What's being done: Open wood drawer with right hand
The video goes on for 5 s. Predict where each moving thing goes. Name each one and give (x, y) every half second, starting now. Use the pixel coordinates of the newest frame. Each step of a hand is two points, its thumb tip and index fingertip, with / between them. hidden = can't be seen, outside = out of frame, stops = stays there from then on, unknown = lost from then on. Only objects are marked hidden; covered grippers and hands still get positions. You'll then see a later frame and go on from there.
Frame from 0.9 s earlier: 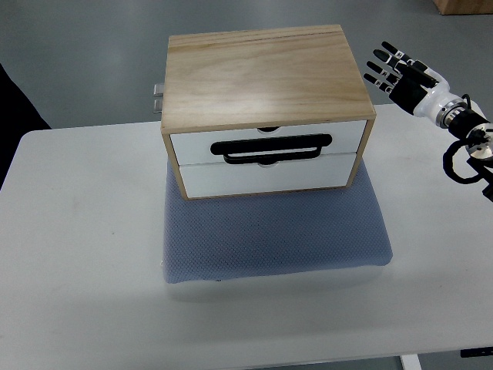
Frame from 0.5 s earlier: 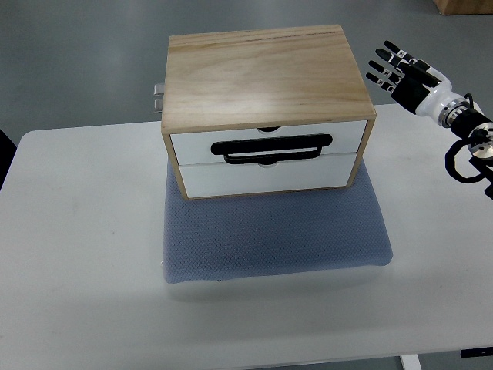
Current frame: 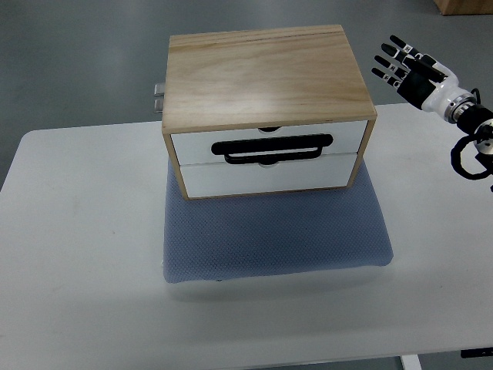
white-fronted wooden drawer with black handle: (268, 141) (268, 141) (268, 141) (268, 141) (268, 141) (268, 141) (268, 141) (268, 141) (268, 145) (268, 154) (270, 163)
black and white robot hand: (406, 61)/(391, 38) (443, 49)/(437, 25) (471, 37)/(454, 0) (389, 92)/(363, 50) (306, 148)/(270, 99) (294, 189)/(251, 143) (300, 187)/(262, 141) (302, 193)/(263, 153) (305, 204)/(265, 164) (309, 222)/(263, 180) (318, 243)/(266, 199)

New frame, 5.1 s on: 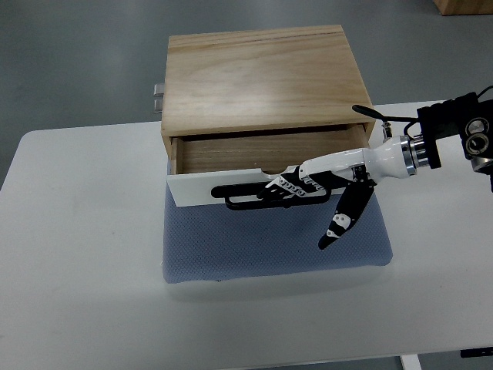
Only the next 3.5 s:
black and white robot hand: (320, 247)/(267, 203) (324, 251)/(267, 206) (328, 254)/(267, 208) (331, 249)/(271, 202) (338, 241)/(278, 193) (343, 214)/(294, 166) outside (453, 35)/(438, 8)

